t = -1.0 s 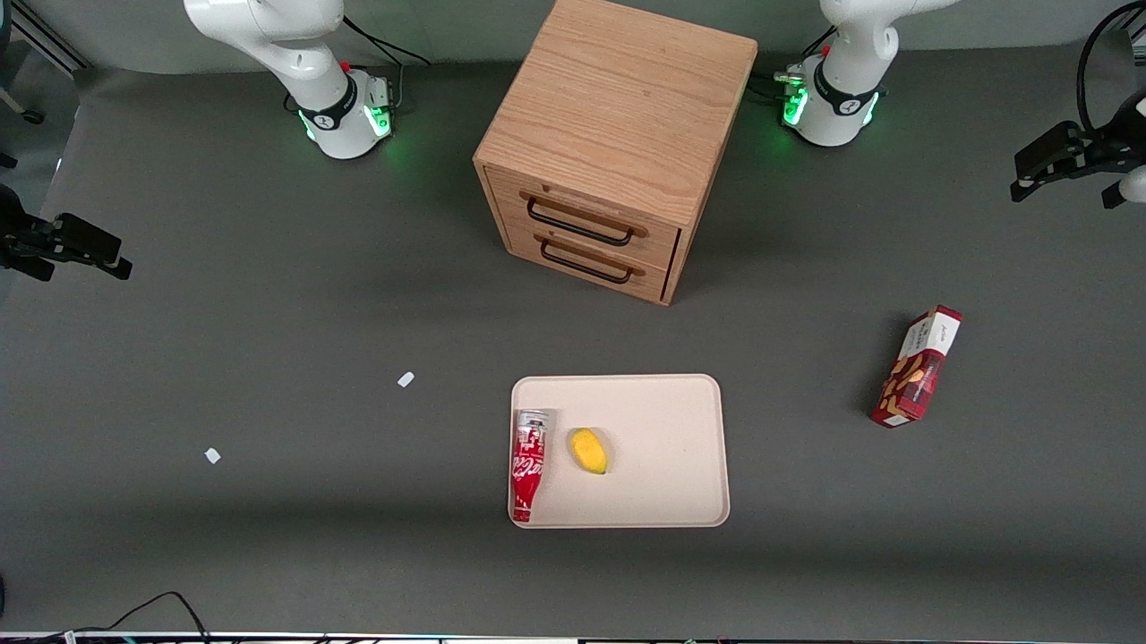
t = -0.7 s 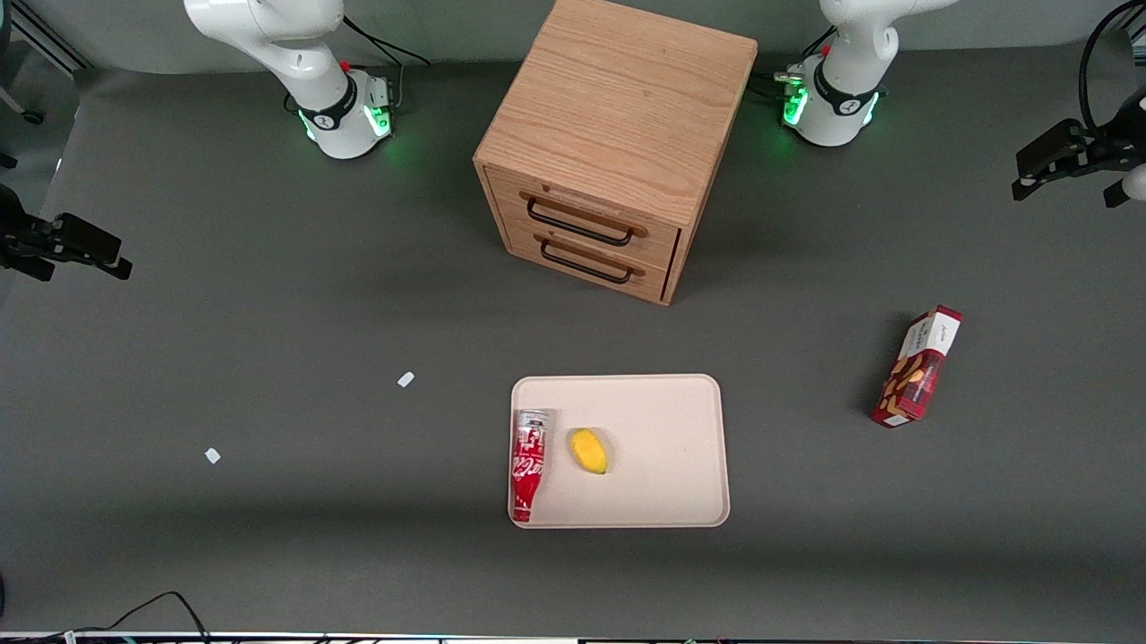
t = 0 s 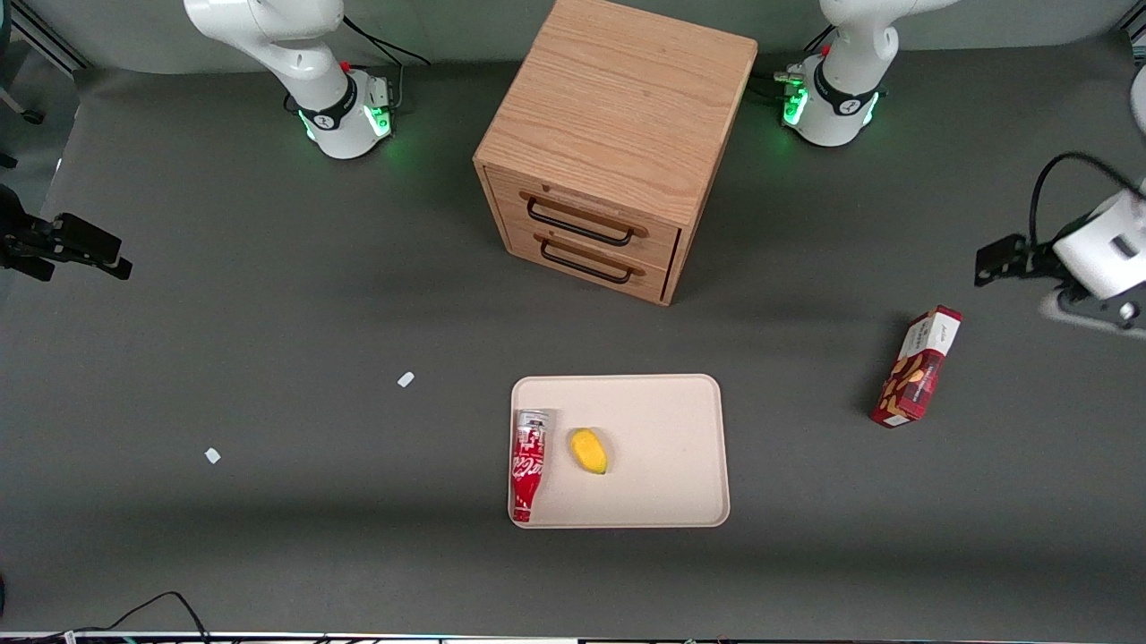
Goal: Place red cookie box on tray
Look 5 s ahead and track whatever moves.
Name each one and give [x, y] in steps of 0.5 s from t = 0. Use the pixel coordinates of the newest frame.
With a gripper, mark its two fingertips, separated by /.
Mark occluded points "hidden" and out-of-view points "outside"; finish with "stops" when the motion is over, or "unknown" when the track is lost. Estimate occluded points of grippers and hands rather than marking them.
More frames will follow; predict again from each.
red cookie box: [917, 367] [917, 367] [917, 367] [917, 367] [920, 366] [933, 362] [943, 346] [934, 336] [828, 383] [741, 426] [711, 438]
gripper: [979, 280]/[1052, 296] [934, 339]/[994, 358] [903, 358]/[954, 377] [896, 366]/[939, 383] [910, 373]/[921, 377] [933, 372]/[941, 375] [986, 362]/[995, 365] [927, 346]/[937, 348] [818, 398]/[828, 401] [721, 436]/[729, 437] [705, 448]/[713, 449]

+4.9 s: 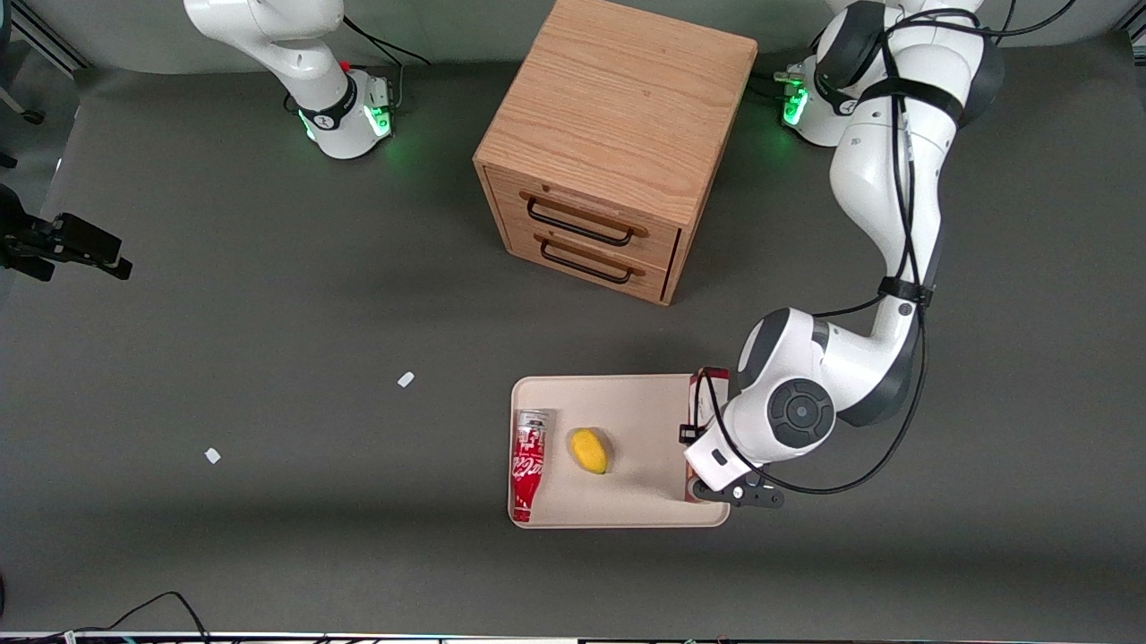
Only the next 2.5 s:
gripper: [702, 445]/[710, 446] [705, 453]/[713, 454] [691, 455]/[727, 457] [723, 457]/[781, 458] [882, 376]/[951, 367] [1009, 283]/[1087, 276]

